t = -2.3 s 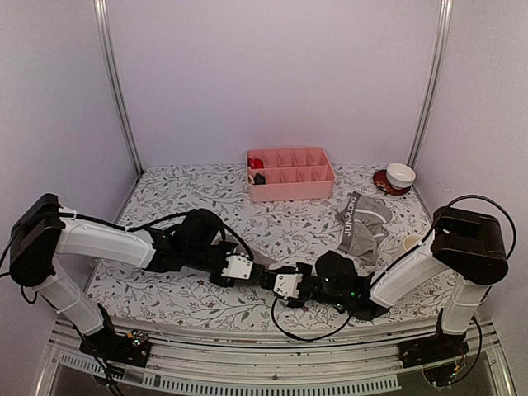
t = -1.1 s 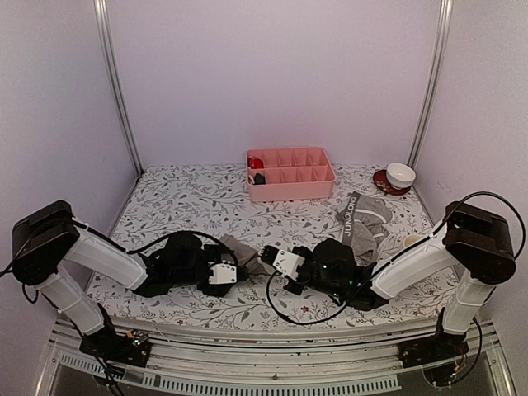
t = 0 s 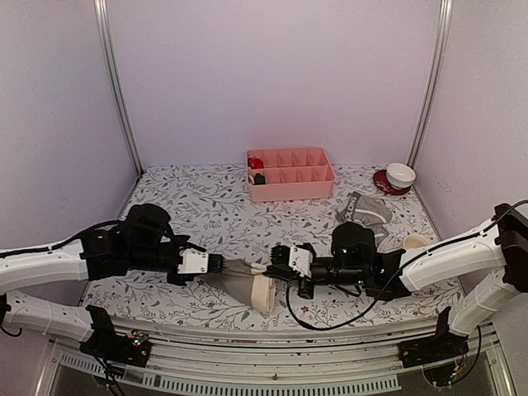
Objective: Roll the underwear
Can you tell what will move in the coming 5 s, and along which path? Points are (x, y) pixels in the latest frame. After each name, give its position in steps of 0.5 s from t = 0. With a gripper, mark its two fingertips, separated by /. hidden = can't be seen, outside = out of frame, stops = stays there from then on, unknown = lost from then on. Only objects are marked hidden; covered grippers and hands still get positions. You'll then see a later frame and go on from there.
grey underwear with cream waistband: (245, 283) (254, 266) (260, 256) (265, 248) (269, 245) (272, 248) (271, 245) stops
robot's left gripper: (216, 260)/(215, 267) (231, 251)/(230, 257) (234, 210)/(239, 241) (199, 188)/(213, 216) (230, 209)/(239, 236) (244, 215)/(253, 236) (237, 203)/(249, 230) (231, 191)/(241, 221) (242, 203)/(252, 230) (224, 177)/(239, 204) (212, 216)/(221, 239)
robot's right gripper: (264, 271)/(264, 271) (278, 246)/(278, 246) (289, 243)/(289, 243) (302, 243)/(303, 243) (310, 243)/(311, 243) (309, 244)/(309, 244) (310, 245)/(310, 244) (310, 246)/(312, 245) (308, 246)/(320, 237) (284, 263)/(295, 248) (282, 259)/(290, 249)

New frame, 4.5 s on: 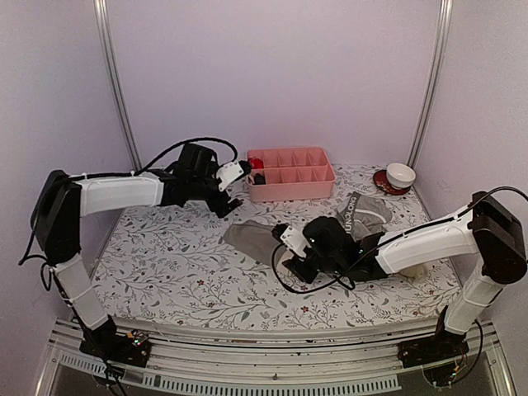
grey underwear with cream waistband: (266, 244) (268, 244) (271, 244) (273, 244) stops
robot's left gripper: (224, 177)/(239, 204) (212, 216)/(221, 239) (223, 217)/(233, 236) (223, 216)/(234, 235) (224, 216)/(235, 235) (225, 216)/(236, 235) (225, 216)/(236, 236) (225, 216)/(236, 235) (227, 215)/(238, 234) (226, 219)/(237, 240) (222, 193)/(236, 216)
robot's right gripper: (284, 263)/(295, 248) (282, 259)/(290, 249) (291, 268)/(296, 263) (304, 238)/(318, 233) (303, 238)/(313, 236) (302, 247)/(312, 245) (305, 247)/(306, 246) (310, 240)/(311, 239) (318, 244)/(319, 244) (312, 246)/(321, 242) (299, 240)/(311, 232)

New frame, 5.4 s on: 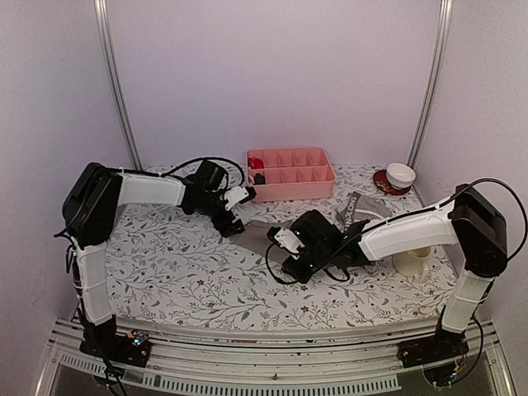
grey underwear with cream waistband: (272, 243) (269, 245) (266, 247) (255, 256) (244, 266) (243, 267) (242, 267) stops
robot's left gripper: (231, 208)/(243, 230) (239, 211)/(250, 233) (232, 216)/(243, 238) (196, 239)/(209, 264) (209, 198)/(222, 225) (238, 222)/(244, 244) (244, 235)/(248, 258) (245, 240)/(247, 254) (236, 234)/(240, 259) (238, 229)/(241, 251) (242, 242)/(244, 257)
robot's right gripper: (283, 270)/(290, 261) (289, 273)/(295, 264) (291, 274)/(292, 273) (273, 301)/(277, 287) (277, 261)/(291, 240) (278, 255)/(292, 241) (275, 259)/(286, 248) (278, 257)/(279, 257) (278, 257)/(281, 254) (280, 250)/(284, 247) (278, 252)/(282, 250)

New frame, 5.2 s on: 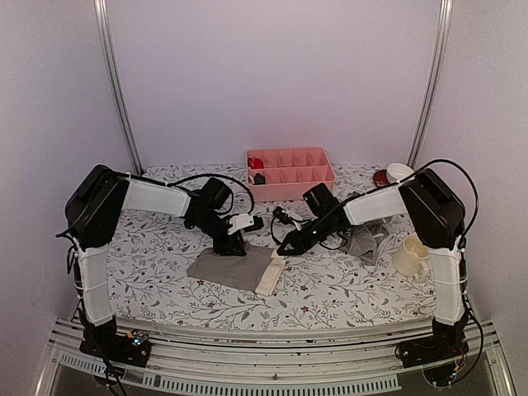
robot's left gripper: (243, 244)/(244, 255) (243, 243)/(244, 249) (242, 240)/(244, 250) (243, 238)/(244, 249) (243, 243)/(244, 253) (245, 245)/(245, 246) (240, 237)/(240, 237) (235, 225)/(241, 250) (234, 231)/(240, 260) (244, 250)/(247, 273) (259, 265)/(258, 281)
robot's right gripper: (279, 252)/(280, 252) (279, 252)/(280, 252) (280, 252)/(280, 252) (280, 252)/(280, 252) (280, 252)/(280, 252) (280, 252)/(280, 252) (280, 252)/(280, 252) (279, 251)/(284, 249) (280, 246)/(290, 241) (275, 255)/(285, 250) (274, 258)/(282, 255)

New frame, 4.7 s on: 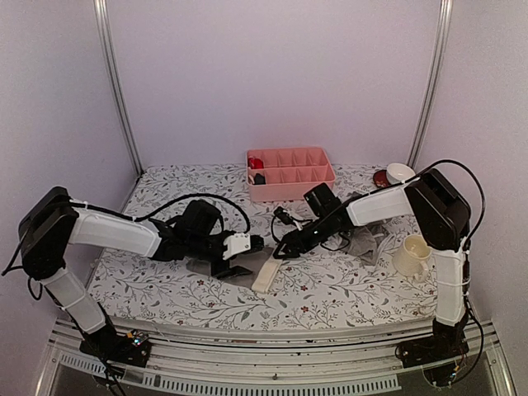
grey underwear with cream waistband: (237, 266) (236, 266) (236, 266) (236, 266) (236, 265) (235, 264) (234, 264) (232, 266) (229, 266) stops
robot's left gripper: (250, 251)/(251, 273) (261, 277)/(258, 291) (261, 281)/(258, 295) (261, 282)/(258, 295) (261, 281)/(259, 296) (262, 279)/(259, 297) (259, 282)/(252, 306) (250, 278)/(241, 308) (227, 241)/(222, 274) (224, 236)/(224, 268) (226, 227)/(229, 258)
robot's right gripper: (275, 256)/(283, 252) (274, 259)/(280, 256) (272, 261)/(277, 260) (273, 264)/(276, 263) (274, 255)/(274, 254) (270, 257)/(270, 257) (265, 265)/(265, 265) (262, 269)/(262, 268) (259, 282)/(259, 282) (257, 287)/(257, 286) (256, 287)/(256, 287)

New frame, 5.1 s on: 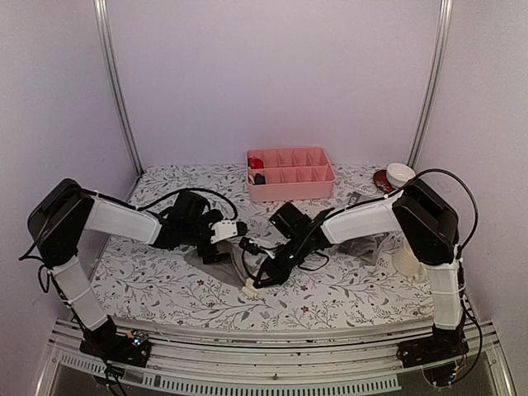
grey underwear with cream waistband: (224, 265) (219, 265) (215, 263) (213, 259) stops
robot's left gripper: (225, 223)/(229, 254) (209, 219)/(217, 249) (196, 210)/(204, 238) (191, 198)/(201, 225) (197, 220)/(203, 249) (194, 197)/(208, 224) (200, 203)/(213, 229) (225, 217)/(234, 239) (218, 241)/(225, 256) (212, 239)/(224, 260) (192, 213)/(209, 235)
robot's right gripper: (256, 287)/(256, 287) (249, 289)/(249, 288) (246, 288)/(247, 287) (242, 288)/(244, 286) (242, 286)/(244, 283) (242, 287)/(244, 283) (245, 296)/(249, 285) (245, 302)/(247, 293) (237, 275)/(237, 274) (224, 285)/(225, 285) (230, 291)/(230, 290)

